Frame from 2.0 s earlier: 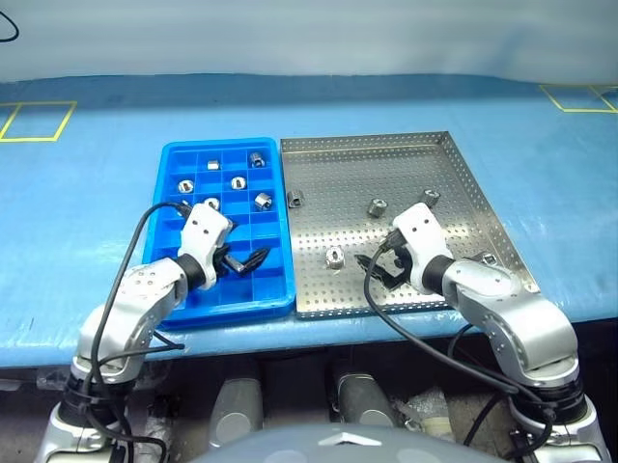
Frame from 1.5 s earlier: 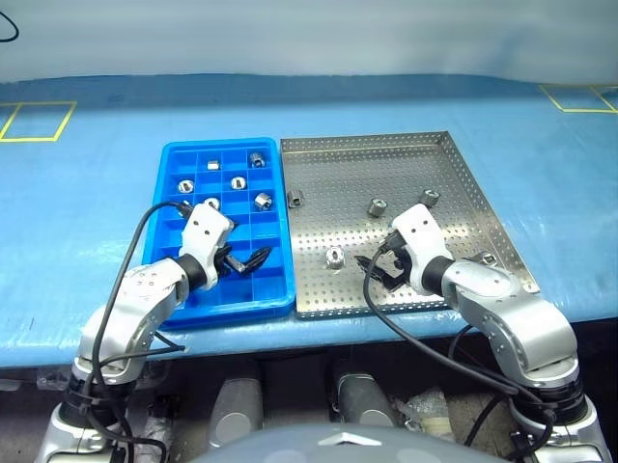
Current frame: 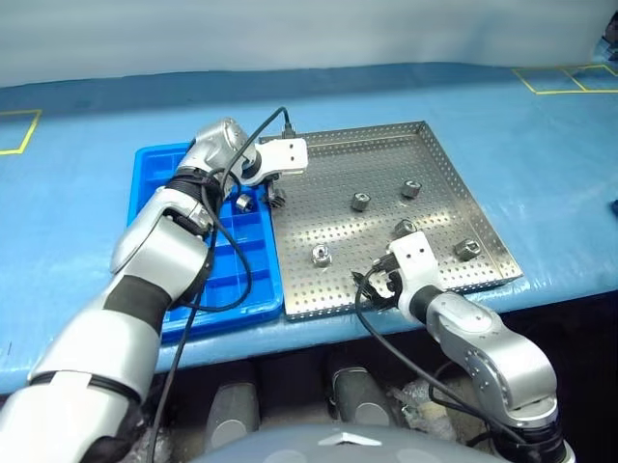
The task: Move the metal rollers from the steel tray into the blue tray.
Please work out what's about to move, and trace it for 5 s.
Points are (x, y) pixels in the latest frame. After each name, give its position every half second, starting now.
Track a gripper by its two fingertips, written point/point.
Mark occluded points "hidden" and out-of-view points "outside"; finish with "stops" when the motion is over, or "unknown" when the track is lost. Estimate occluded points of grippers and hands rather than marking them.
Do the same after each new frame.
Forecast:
metal roller: (276, 198) (267, 201) (261, 200) (268, 199) (290, 199) (302, 198) (306, 198) (308, 200) (319, 192) (299, 176) (237, 201)
metal roller: (321, 256) (311, 255) (308, 254) (313, 254) (330, 254) (340, 257) (344, 258) (345, 258) (348, 259) (345, 258) hidden
metal roller: (360, 202) (348, 199) (343, 199) (345, 199) hidden hidden hidden hidden hidden hidden (405, 215)
metal roller: (405, 229) (392, 225) (388, 223) (390, 223) hidden hidden hidden hidden hidden hidden (447, 251)
metal roller: (411, 189) (396, 184) (392, 182) (397, 185) (420, 194) (435, 201) (441, 203) (443, 203) (448, 205) (447, 205) (460, 210)
metal roller: (467, 250) (453, 241) (449, 239) (450, 239) hidden (489, 264) (495, 269) (496, 270) (501, 273) (500, 273) (512, 282)
left gripper: (279, 192)/(276, 206) (273, 198)/(268, 209) (282, 185)/(265, 207) (287, 150)/(277, 185) (201, 170)/(227, 165) (229, 220)/(257, 212) (247, 230)/(275, 216) (245, 229)/(272, 215) (235, 230)/(261, 216) (196, 240)/(222, 220) (164, 257)/(186, 235)
right gripper: (351, 271)/(384, 258) (350, 272)/(382, 260) (351, 268)/(382, 256) (344, 255)/(376, 241) (331, 220)/(358, 205) (309, 211)/(329, 194) (303, 213)/(319, 193) (303, 208)/(312, 193) (313, 198)/(324, 186) (293, 181)/(302, 167) (230, 206)/(240, 193)

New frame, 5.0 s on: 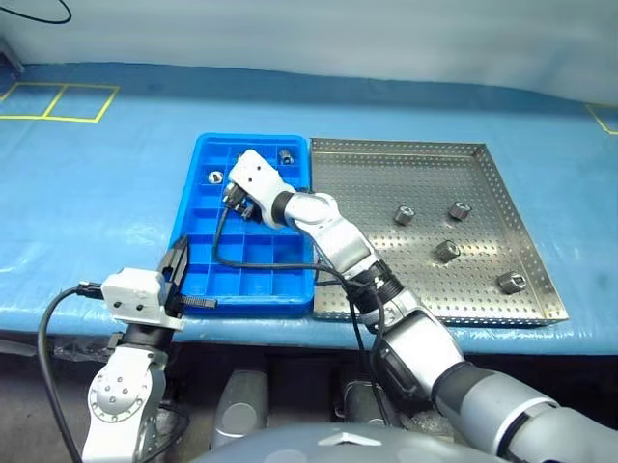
metal roller: (237, 201) (238, 212) (239, 212) (223, 215) (207, 217) hidden (151, 243) (145, 246) (142, 248) (138, 250) hidden
metal roller: hidden hidden (391, 275) (377, 270) (363, 264) (324, 258) (320, 258) (313, 247) (307, 233) (300, 219) (212, 227)
metal roller: (405, 215) (419, 222) (452, 237) hidden hidden (367, 206) (360, 205) (355, 204) (351, 203) (348, 203) (373, 208)
metal roller: (447, 251) (463, 260) (493, 284) hidden hidden hidden hidden hidden hidden hidden (416, 238)
metal roller: (460, 210) (478, 220) (516, 243) (494, 231) (472, 220) (419, 197) (411, 193) (406, 192) (402, 190) (399, 189) (427, 199)
metal roller: (512, 282) (527, 297) (559, 331) (541, 313) (523, 296) (474, 258) (466, 255) (461, 251) (457, 249) (454, 247) (479, 262)
left gripper: (164, 257)/(186, 235) (161, 264)/(183, 240) (159, 270)/(178, 247) (169, 236)/(191, 217) (179, 203)/(204, 186) (287, 201)/(311, 210) (322, 229)/(322, 254) (313, 226)/(317, 253) (303, 218)/(315, 241) (293, 210)/(312, 229) (201, 222)/(226, 232)
right gripper: (230, 206)/(240, 193) (231, 218)/(241, 205) (232, 218)/(243, 204) (272, 204)/(292, 191) (313, 190)/(340, 178) (353, 238)/(388, 228) (357, 250)/(391, 238) (350, 249)/(384, 239) (340, 248)/(373, 236) (329, 246)/(363, 234) (280, 255)/(308, 225)

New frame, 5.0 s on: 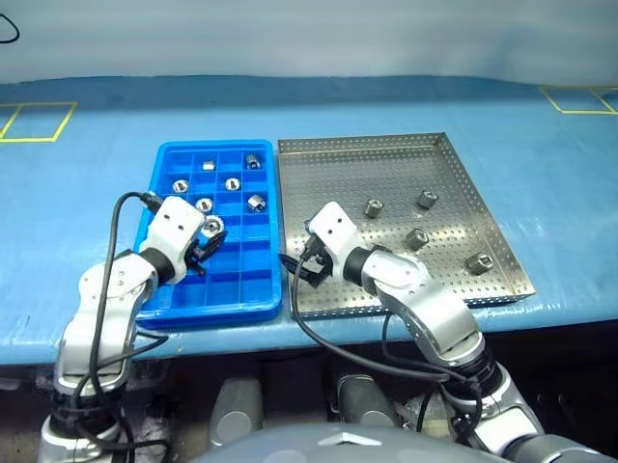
metal roller: hidden hidden hidden hidden (131, 257) (101, 279) (101, 280) (109, 274) (130, 260) (168, 238) (187, 227)
metal roller: (212, 227) (195, 255) (193, 263) hidden (164, 280) (138, 299) (138, 299) (144, 294) (162, 282) (195, 263) (211, 254)
metal roller: (373, 208) (369, 208) (369, 208) (367, 207) (342, 203) (316, 206) (312, 207) (295, 195) (243, 203) (168, 261) (142, 280)
metal roller: (416, 238) (412, 238) (412, 238) (412, 236) (386, 228) (359, 220) (358, 219) (365, 221) (385, 228) (419, 242) (438, 250)
metal roller: (427, 199) (423, 199) (423, 199) (421, 198) (392, 187) (361, 179) (360, 179) (367, 181) (390, 188) (429, 203) (450, 210)
metal roller: (479, 262) (475, 261) (475, 261) (473, 259) (455, 248) hidden hidden hidden (444, 244) (481, 268) (500, 280)
left gripper: (201, 222)/(226, 232) (186, 248)/(209, 258) (180, 252)/(215, 249) (269, 176)/(305, 198) (330, 186)/(360, 198) (314, 193)/(347, 201) (306, 198)/(330, 200) (289, 188)/(310, 188) (239, 193)/(264, 194) (168, 244)/(195, 248) (144, 261)/(171, 267)
right gripper: (280, 255)/(308, 225) (280, 258)/(310, 228) (292, 253)/(324, 227) (324, 246)/(360, 231) (355, 242)/(391, 235) (361, 243)/(397, 238) (356, 240)/(393, 235) (344, 239)/(380, 230) (309, 245)/(342, 226) (250, 263)/(276, 227) (221, 272)/(245, 228)

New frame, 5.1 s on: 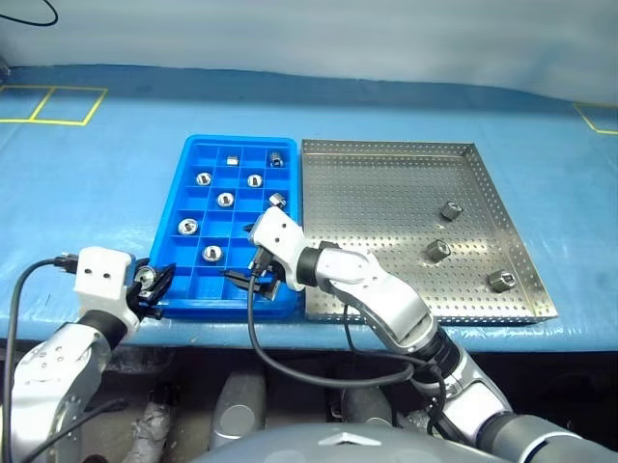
metal roller: (187, 227) (182, 229) (175, 233) (168, 237) (163, 240) (166, 238) (181, 231) (187, 228) (186, 228) (177, 233) (164, 239)
metal roller: (211, 254) hidden hidden hidden (190, 268) (192, 266) (205, 259) (211, 257) (209, 257) (201, 261) (190, 267)
metal roller: (146, 277) hidden hidden hidden (151, 303) (150, 304) hidden hidden hidden hidden (152, 304)
metal roller: (438, 250) hidden hidden hidden (411, 233) (376, 219) (279, 199) (257, 221) (248, 227) (238, 229) hidden
metal roller: (451, 210) (446, 208) (441, 205) hidden (426, 198) (429, 199) (446, 207) (452, 210) (450, 209) (440, 204) (428, 198)
metal roller: (501, 281) (497, 277) (492, 273) (485, 266) (479, 262) (482, 264) (498, 276) (504, 281) (501, 279) (492, 272) (482, 263)
left gripper: (147, 258)/(175, 264) (184, 235)/(217, 245) (224, 210)/(264, 225) (253, 204)/(295, 224) (263, 211)/(302, 232) (242, 211)/(282, 229) (172, 220)/(219, 226) (159, 228)/(208, 232) (175, 218)/(222, 224) (210, 214)/(255, 226) (273, 218)/(312, 242)
right gripper: (221, 272)/(244, 228) (277, 244)/(305, 216) (345, 210)/(377, 202) (387, 211)/(419, 212) (397, 225)/(424, 226) (364, 216)/(387, 213) (268, 200)/(287, 190) (251, 216)/(272, 207) (273, 199)/(298, 189) (342, 178)/(372, 175) (407, 179)/(444, 188)

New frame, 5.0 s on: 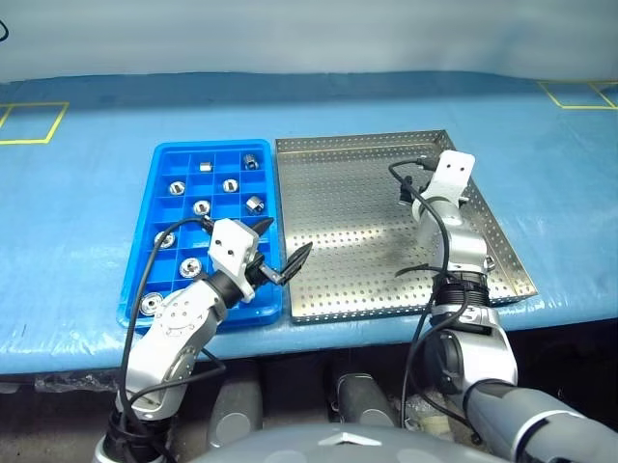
metal roller: (164, 239) (164, 239) (162, 239) (182, 231) (183, 231) (181, 231) (156, 244) stops
metal roller: (190, 267) (190, 267) hidden (205, 260) (207, 259) (205, 260) (183, 271) stops
metal roller: hidden hidden (228, 231) (242, 227) (244, 226) (241, 227) hidden hidden hidden hidden hidden
metal roller: (428, 198) (427, 198) (377, 196) (265, 227) (261, 251) (270, 261) (252, 265) stops
metal roller: (482, 263) (482, 263) (482, 263) (498, 276) (499, 277) (495, 275) hidden hidden (473, 258) stops
left gripper: (273, 218)/(312, 242) (277, 221)/(316, 245) (230, 221)/(268, 237) (175, 239)/(219, 249) (186, 232)/(233, 245) (214, 220)/(260, 236) (260, 212)/(298, 234) (260, 215)/(299, 237) stops
right gripper: (407, 179)/(444, 188) (414, 195)/(437, 195) (363, 189)/(387, 189) (261, 237)/(274, 219) (257, 262)/(269, 241) (289, 236)/(309, 218) (432, 198)/(503, 208) (444, 212)/(512, 234) (447, 226)/(505, 260) (452, 231)/(495, 267) (458, 239)/(485, 269)

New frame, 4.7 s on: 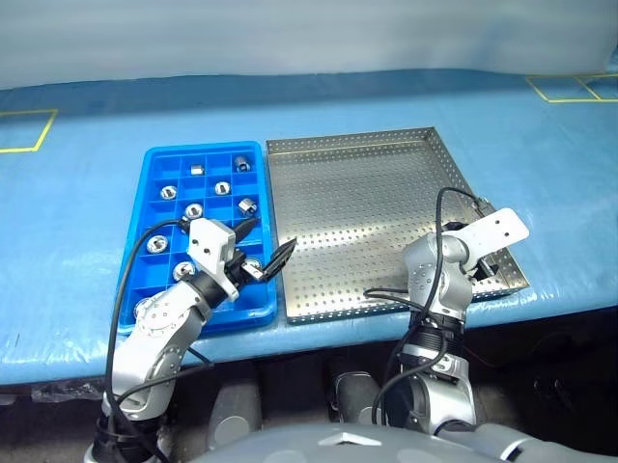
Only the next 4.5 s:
metal roller: (156, 244) (156, 244) hidden (172, 237) (184, 232) (192, 229) (192, 229) (187, 231) hidden hidden
metal roller: (183, 271) (183, 271) hidden hidden hidden (214, 258) (214, 258) (209, 260) (199, 265) hidden
metal roller: (144, 309) (146, 309) hidden hidden hidden (176, 288) (175, 288) (175, 288) hidden hidden
metal roller: hidden hidden hidden (233, 230) (245, 227) (252, 226) (252, 226) (246, 228) (232, 233) (228, 233)
metal roller: (252, 265) (252, 265) (255, 265) (260, 264) hidden hidden hidden (273, 262) (262, 264) (259, 265)
metal roller: (473, 258) (473, 258) (406, 216) (332, 201) (276, 244) (242, 276) (240, 287) (235, 290) (224, 295) (221, 297)
left gripper: (258, 218)/(296, 239) (256, 217)/(295, 237) (237, 219)/(277, 237) (206, 228)/(248, 243) (182, 253)/(228, 266) (181, 275)/(227, 292) (200, 278)/(242, 303) (189, 249)/(232, 266) (181, 217)/(224, 227) (187, 218)/(230, 226)
right gripper: (454, 232)/(491, 268) (462, 243)/(482, 269) (393, 209)/(415, 218) (319, 202)/(341, 196) (263, 250)/(280, 234) (227, 285)/(241, 258) (228, 278)/(249, 245) (274, 250)/(305, 223) (340, 248)/(376, 230) (343, 248)/(381, 232)

